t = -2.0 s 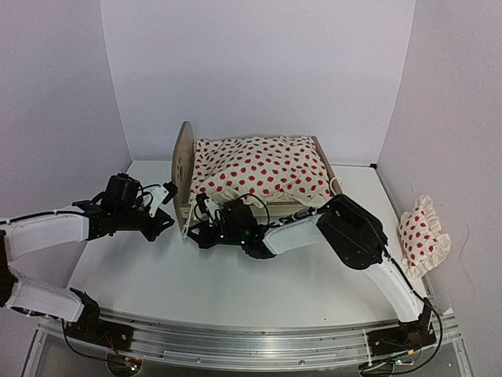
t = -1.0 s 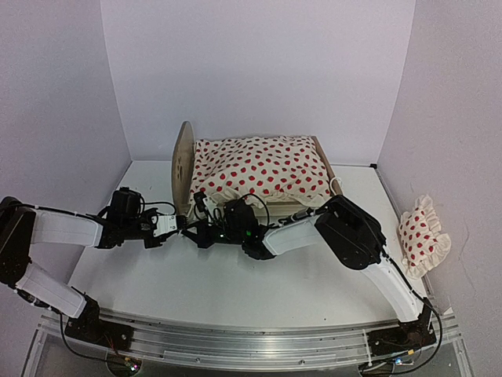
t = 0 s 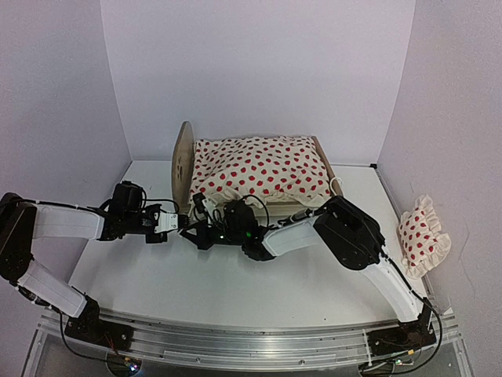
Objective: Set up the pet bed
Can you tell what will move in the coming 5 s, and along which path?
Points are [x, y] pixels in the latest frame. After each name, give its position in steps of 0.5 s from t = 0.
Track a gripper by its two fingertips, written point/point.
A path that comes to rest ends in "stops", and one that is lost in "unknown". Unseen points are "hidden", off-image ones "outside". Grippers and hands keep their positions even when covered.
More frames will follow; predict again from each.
robot's left gripper: [180, 225]/[180, 226] [180, 220]/[180, 220] [180, 216]/[180, 216] [180, 215]/[180, 215] [171, 190]/[171, 190] [164, 191]/[164, 191] [169, 225]/[169, 225] [168, 256]/[162, 277] [216, 189]/[219, 215] [215, 196]/[219, 215] [211, 204]/[211, 206]
robot's right gripper: [182, 232]/[182, 232] [200, 245]/[207, 242] [185, 238]/[196, 232] [187, 231]/[187, 231] [219, 245]/[220, 245] [224, 253]/[224, 253] [209, 260]/[210, 260] [203, 278]/[217, 270] [308, 183]/[330, 185] [306, 202]/[320, 201] [316, 198]/[316, 198]

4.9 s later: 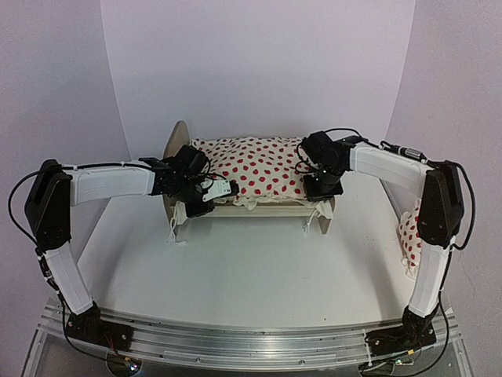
large strawberry-print mattress with ties: [252, 171] [251, 174] [250, 174] [251, 179] [251, 183] stops
small ruffled strawberry-print pillow: [422, 237] [422, 237] [422, 237] [422, 237] [422, 237] [422, 240] [421, 245] [388, 184] [309, 132] [236, 128] [217, 138]
robot's left gripper: [211, 204]/[211, 206] [209, 197]/[212, 208] [208, 194]/[208, 194] [187, 189]/[187, 189] [185, 210]/[185, 210] [181, 216]/[181, 216] [185, 201]/[185, 219] [193, 162]/[198, 180] [224, 130]/[236, 145] [228, 116]/[233, 118] [211, 106]/[212, 106]
robot's right gripper: [315, 199]/[316, 199] [313, 194]/[314, 194] [313, 200]/[314, 200] [321, 201]/[322, 201] [326, 200]/[344, 201] [420, 217]/[450, 215] [426, 242]/[427, 242] [419, 190]/[420, 190] [313, 127]/[314, 128] [248, 132]/[249, 132] [249, 131]/[263, 136]

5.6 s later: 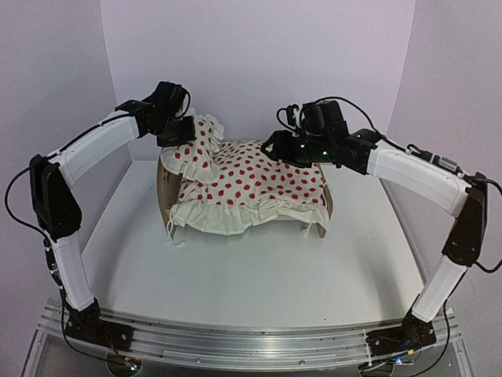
small ruffled strawberry-print pillow: [192, 149] [193, 160] stops
robot's left gripper: [187, 139]/[188, 139] [179, 148]/[192, 146] [177, 131]/[187, 130] [191, 154]/[195, 155] [187, 150]/[196, 152] [106, 126]/[120, 126] [99, 181]/[113, 180] [98, 180]/[112, 180] [98, 180]/[112, 179] [112, 194]/[127, 194] [120, 207]/[144, 208]
robot's right gripper: [262, 149]/[277, 154] [264, 151]/[280, 156] [272, 158]/[290, 162] [286, 167]/[304, 171] [307, 167]/[325, 173] [359, 188]/[377, 194] [338, 197]/[349, 192] [330, 192]/[332, 190] [342, 206]/[342, 206] [328, 273]/[334, 270] [348, 225]/[364, 228]

